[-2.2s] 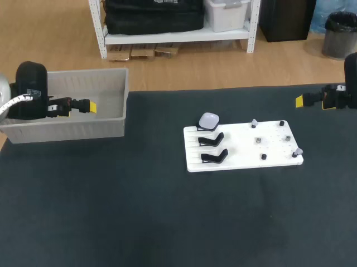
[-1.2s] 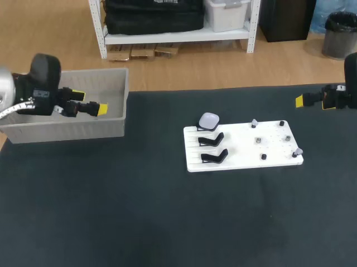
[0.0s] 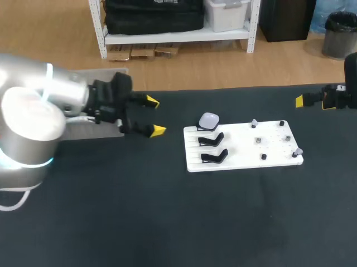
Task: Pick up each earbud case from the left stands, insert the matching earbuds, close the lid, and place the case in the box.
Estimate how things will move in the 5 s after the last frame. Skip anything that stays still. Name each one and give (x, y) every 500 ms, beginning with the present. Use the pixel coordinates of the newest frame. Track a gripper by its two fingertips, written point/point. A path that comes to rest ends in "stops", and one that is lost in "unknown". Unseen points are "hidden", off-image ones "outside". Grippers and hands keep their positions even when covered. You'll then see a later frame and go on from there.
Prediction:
lavender earbud case: (209, 121) (209, 121) (209, 121) (209, 121) (209, 121) (209, 121) (209, 120) (208, 116) (210, 113) (217, 110) (224, 108)
robot's left gripper: (158, 105)/(163, 129) (169, 106)/(175, 129) (184, 106)/(192, 127) (198, 110)/(206, 129) (205, 113)/(211, 130) (206, 116)/(210, 129) (208, 120)/(210, 127) (208, 121)/(210, 126) (210, 112)/(211, 117) (219, 110)/(220, 116) (226, 107)/(227, 114)
robot's right gripper: (299, 104)/(324, 106) (299, 104)/(324, 106) (299, 104)/(324, 106) (299, 104)/(324, 106) (299, 104)/(324, 106) (299, 104)/(324, 106) (299, 104)/(324, 106) (299, 104)/(324, 106) (297, 108)/(322, 110) (259, 113)/(285, 112) (239, 119)/(265, 117)

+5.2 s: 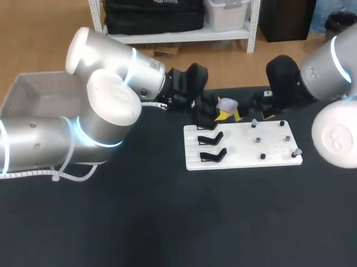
lavender earbud case: (226, 107) (226, 111) (228, 108) (222, 97) (223, 95) (226, 94) stops
robot's left gripper: (226, 108)/(227, 115) (227, 113)/(228, 119) (228, 111)/(229, 117) (222, 100)/(224, 106) (225, 100)/(227, 106) (229, 98)/(230, 103) stops
robot's right gripper: (238, 118)/(264, 116) (238, 113)/(264, 113) (248, 109)/(275, 108) (273, 122)/(302, 117) (290, 146)/(320, 134) (298, 159)/(328, 140) (294, 164)/(315, 148) (294, 159)/(308, 151) (295, 158)/(307, 149) (296, 159)/(308, 151) (297, 157)/(302, 154)

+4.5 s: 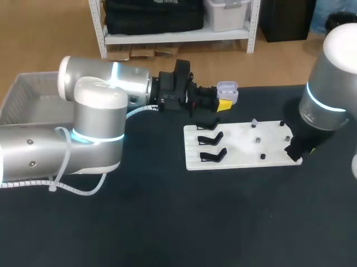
lavender earbud: hidden hidden hidden hidden hidden (264, 99) (255, 93) (247, 87) (238, 86) (230, 87) (230, 89)
robot's right gripper: (296, 159)/(308, 151) (297, 157)/(302, 154) (292, 139)/(297, 136) (273, 110)/(279, 108) (274, 107)/(280, 106) (261, 107)/(269, 107) (260, 105)/(267, 107) (246, 90)/(253, 91) (236, 86)/(242, 87) (231, 89)/(237, 90) (231, 90)/(237, 91)

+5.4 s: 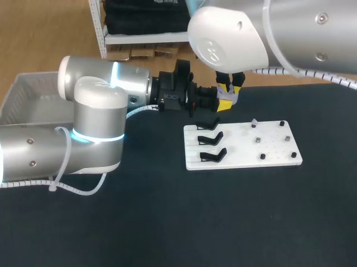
robot's right gripper: (232, 91)/(238, 92) (233, 94)/(239, 95) (229, 91)/(243, 94) (223, 75)/(253, 79) (242, 88)/(283, 91) (252, 88)/(290, 95) (270, 102)/(306, 108) (250, 112)/(282, 121) (251, 115)/(273, 122) (248, 120)/(264, 125) (248, 121)/(262, 127)

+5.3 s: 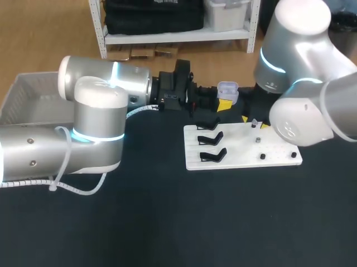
lavender earbud: (254, 122) (255, 123) (255, 123) (256, 120) (264, 109) (268, 90) (256, 77) hidden hidden hidden hidden
robot's right gripper: (249, 122)/(262, 127) (251, 123)/(261, 127) (253, 125)/(259, 127) (255, 123)/(260, 126) (262, 110)/(267, 112) (270, 93)/(276, 93) (252, 73)/(257, 72) (236, 81)/(241, 79) (226, 83)/(231, 81) (226, 88)/(231, 86) (225, 89)/(230, 87)

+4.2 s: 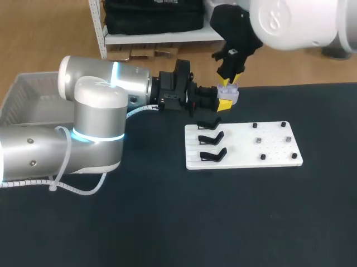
robot's right gripper: (225, 85)/(230, 82) (226, 90)/(231, 88) (225, 90)/(230, 87) (224, 92)/(228, 90) (223, 91)/(227, 88) (222, 92)/(227, 89) (219, 92)/(228, 86) (218, 75)/(229, 70) (224, 80)/(236, 77) (227, 84)/(239, 81) (231, 72)/(246, 71)

